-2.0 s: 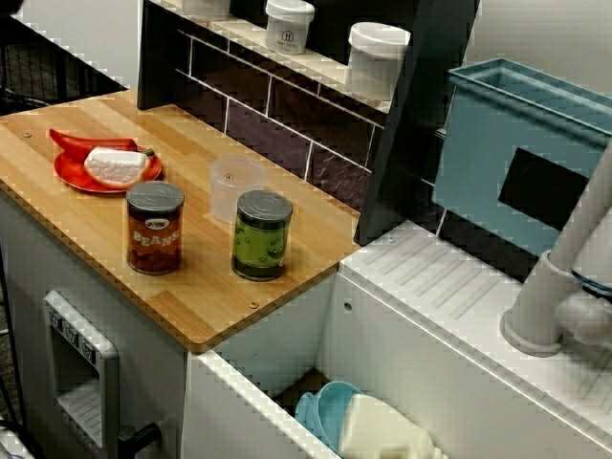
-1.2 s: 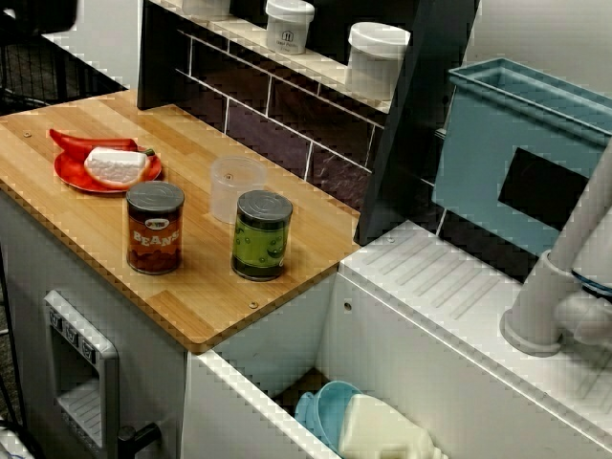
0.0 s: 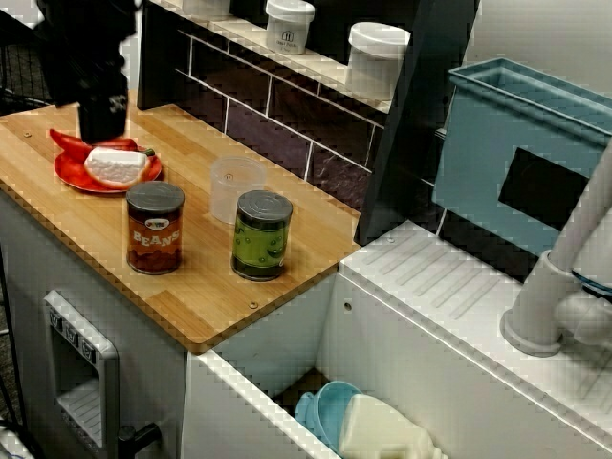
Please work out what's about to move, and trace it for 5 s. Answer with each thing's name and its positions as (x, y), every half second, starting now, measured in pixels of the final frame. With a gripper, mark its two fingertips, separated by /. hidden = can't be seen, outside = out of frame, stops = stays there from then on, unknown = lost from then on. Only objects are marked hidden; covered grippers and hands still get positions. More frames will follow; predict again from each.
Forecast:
black robot gripper: (65, 102)/(101, 140) (117, 152)/(153, 190) (133, 175)/(172, 217) (147, 201)/(190, 245) (162, 226)/(200, 271) (182, 237)/(193, 246) (177, 223)/(186, 230) (182, 231)/(191, 238) (185, 236)/(195, 244) (180, 231)/(189, 238) (172, 215)/(182, 222)

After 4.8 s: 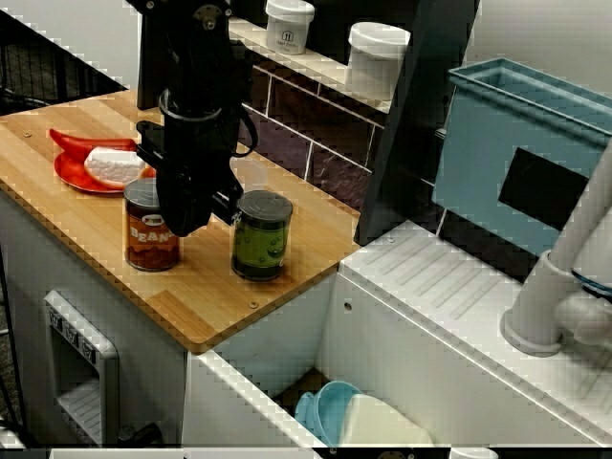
orange beans can: (152, 224) (144, 210) (139, 201) (139, 200) (139, 200) (139, 200) (139, 200) (139, 200) (139, 200) (131, 198) (125, 191)
black robot gripper: (174, 226)/(184, 233) (169, 199)/(179, 206) (162, 180)/(177, 190) (148, 168)/(179, 187) (126, 134)/(166, 165) (117, 142)/(157, 176) (114, 148)/(154, 185) (124, 155)/(165, 191) (126, 162)/(167, 199) (120, 160)/(159, 197) (116, 150)/(153, 186)

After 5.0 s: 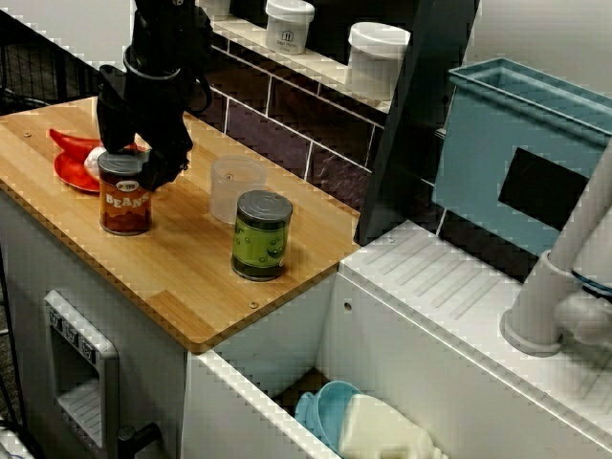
orange beans can: (125, 191) (118, 182) stops
black robot gripper: (116, 150)/(153, 186) (119, 126)/(156, 163) (122, 118)/(163, 150) (108, 100)/(150, 129) (75, 94)/(116, 120) (47, 111)/(87, 141) (37, 130)/(76, 163) (37, 142)/(76, 177) (42, 151)/(72, 180) (51, 163)/(65, 174) (55, 167)/(64, 173)

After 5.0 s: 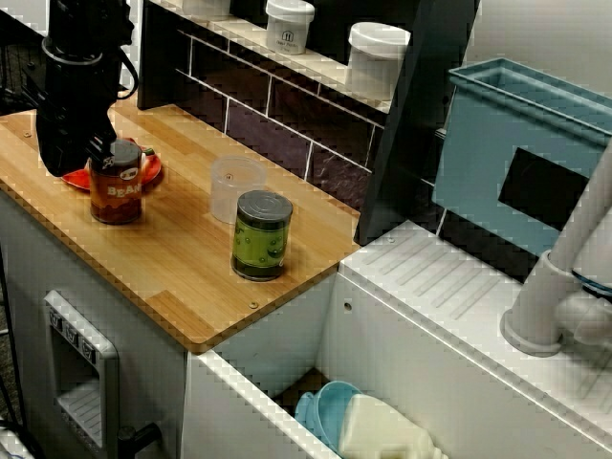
orange beans can: (116, 181) (116, 181) (116, 181) (139, 179) (160, 174) (172, 172) (176, 171) stops
black robot gripper: (55, 167)/(64, 173) (56, 171)/(66, 176) (63, 174)/(72, 179) (85, 167)/(94, 173) (103, 161)/(113, 166) (120, 153)/(130, 159) (119, 150)/(129, 156) (123, 157)/(134, 162) (142, 168)/(152, 173) (175, 167)/(185, 172) (213, 172)/(224, 177)

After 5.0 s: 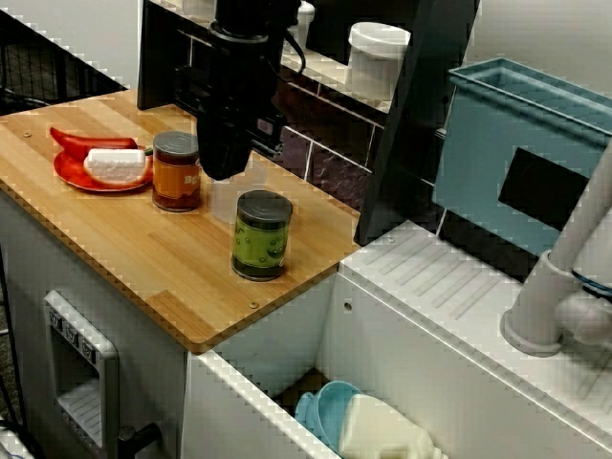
green peas can: (261, 235) (261, 235) (261, 235) (261, 235) (261, 235) (258, 234) (236, 224) (207, 213) (190, 207) (175, 201) (172, 200)
black robot gripper: (213, 172)/(224, 177) (243, 186)/(253, 190) (272, 199)/(282, 204) (301, 212)/(312, 217) (303, 231)/(314, 236) (294, 253)/(305, 258) (265, 236)/(276, 241) (234, 213)/(245, 218) (215, 200)/(225, 205) (199, 192)/(210, 197) (196, 183)/(207, 187)

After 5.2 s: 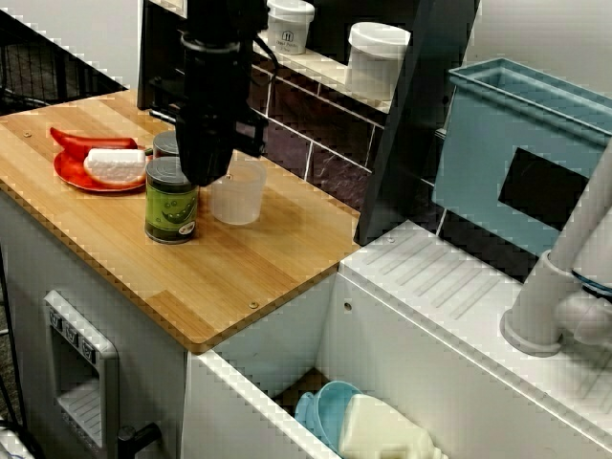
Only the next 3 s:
black robot gripper: (196, 179)/(207, 183) (159, 161)/(170, 165) (109, 157)/(120, 161) (102, 158)/(116, 164) (95, 156)/(124, 168) (84, 154)/(132, 175) (86, 160)/(135, 181)

